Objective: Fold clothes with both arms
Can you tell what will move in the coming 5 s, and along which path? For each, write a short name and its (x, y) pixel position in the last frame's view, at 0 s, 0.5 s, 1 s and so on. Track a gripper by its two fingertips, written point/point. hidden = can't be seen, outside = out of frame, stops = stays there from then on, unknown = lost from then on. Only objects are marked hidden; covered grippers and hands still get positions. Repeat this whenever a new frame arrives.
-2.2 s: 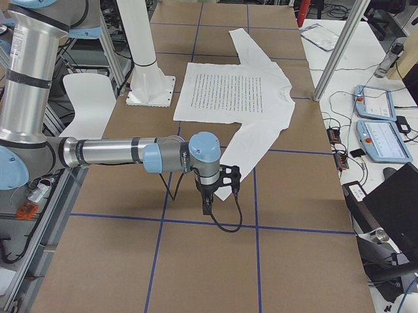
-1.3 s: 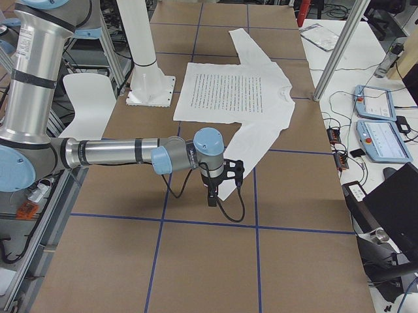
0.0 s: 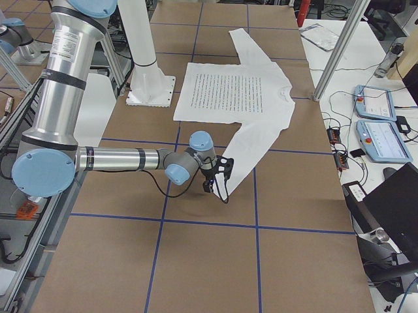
white long-sleeved printed shirt: (240, 104) (240, 104) (240, 104) (240, 104) (240, 102) (240, 98) (240, 95) (239, 92) stops
robot's right gripper: (217, 174)/(212, 191) (215, 178)/(210, 193) (216, 179)/(213, 189) (214, 183)/(214, 183) (224, 163)/(224, 164) (252, 122)/(252, 123) (271, 92)/(271, 93) (275, 71)/(275, 72) (267, 59)/(267, 60) (256, 59)/(256, 60) (247, 59)/(247, 59)

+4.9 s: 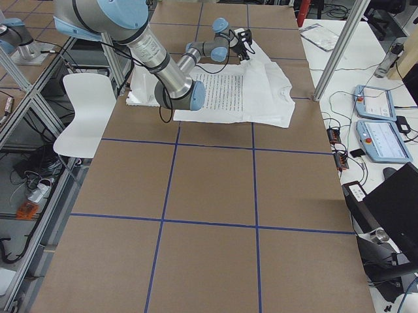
robot's left gripper: outside outside outside outside outside outside outside (256, 6)/(253, 11) (256, 32)/(254, 37) (256, 53)/(257, 61) (252, 63)/(254, 72)
robot's right gripper: (248, 59)/(248, 59) (243, 59)/(243, 59) (241, 57)/(241, 63) (244, 56)/(244, 66) (265, 63)/(265, 74) (283, 80)/(285, 92) (292, 105)/(296, 119) (292, 123)/(298, 139) (290, 129)/(295, 145) stops

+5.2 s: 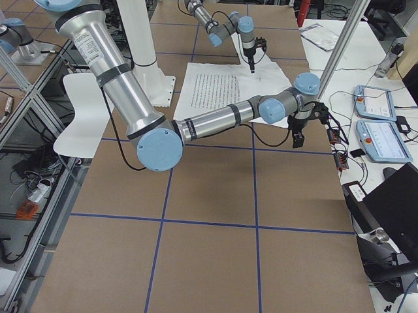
robot's left gripper: (251, 64)/(252, 73) (248, 66)/(249, 75) (247, 67)/(248, 77) (247, 65)/(248, 76) (252, 58)/(253, 69) (261, 48)/(260, 58) (268, 34)/(264, 43) (269, 13)/(261, 20) (258, 8)/(251, 14) (245, 15)/(241, 20) (234, 27)/(231, 31)
robot's right gripper: (290, 130)/(295, 147) (290, 130)/(294, 147) (290, 130)/(294, 147) (290, 129)/(294, 146) (290, 128)/(295, 145) (290, 129)/(295, 146) (289, 142)/(293, 160) (258, 168)/(264, 187) (222, 182)/(225, 203) (217, 183)/(219, 204) (217, 183)/(218, 205)

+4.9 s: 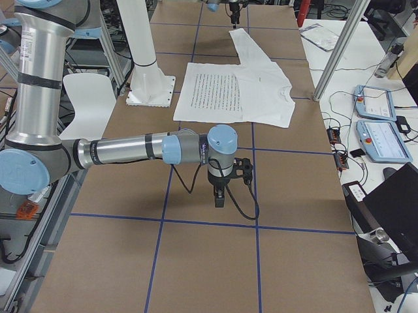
robot's left gripper: (237, 25)/(234, 29) (230, 30)/(227, 34) (231, 31)/(228, 35) (232, 31)/(229, 35) (232, 31)/(229, 35) (231, 33)/(230, 34) (234, 33)/(233, 33) (244, 34)/(244, 34) (258, 35)/(258, 35) (265, 37)/(265, 37) (259, 48)/(259, 48)

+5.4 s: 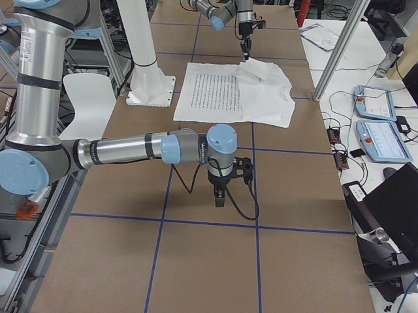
robot's left gripper: (247, 60)/(247, 61) (238, 72)/(237, 72) (231, 86)/(231, 86) (229, 90)/(224, 92) (236, 87)/(229, 90) (250, 73)/(243, 78) (259, 56)/(251, 61) (262, 49)/(254, 53) (263, 46)/(254, 50) stops
robot's right gripper: (218, 182)/(219, 204) (217, 183)/(218, 204) (217, 183)/(218, 205) (219, 182)/(219, 203) (228, 174)/(227, 195) (240, 155)/(241, 174) (248, 130)/(248, 145) (246, 115)/(246, 127) (245, 107)/(245, 116) (247, 98)/(246, 106) (244, 96)/(244, 103)

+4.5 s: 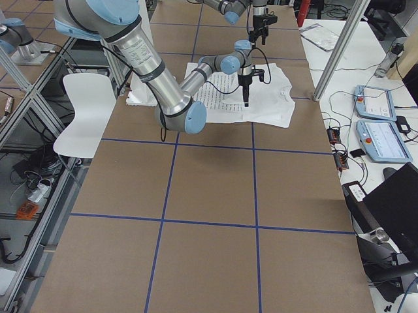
robot's left gripper: (263, 46)/(254, 50) (264, 45)/(255, 49) (264, 44)/(255, 48) (264, 44)/(255, 48) (264, 44)/(255, 48) (264, 44)/(255, 48) (264, 44)/(255, 48) (264, 44)/(255, 48) (263, 43)/(254, 47) (250, 43)/(243, 47) (231, 43)/(225, 47)
robot's right gripper: (247, 99)/(247, 107) (244, 96)/(244, 103) (241, 95)/(240, 102) (239, 94)/(239, 101) (239, 95)/(239, 101) (238, 97)/(238, 103) (237, 102)/(237, 107) (234, 114)/(236, 118) (233, 115)/(235, 121) (223, 104)/(224, 113) (215, 100)/(214, 111)

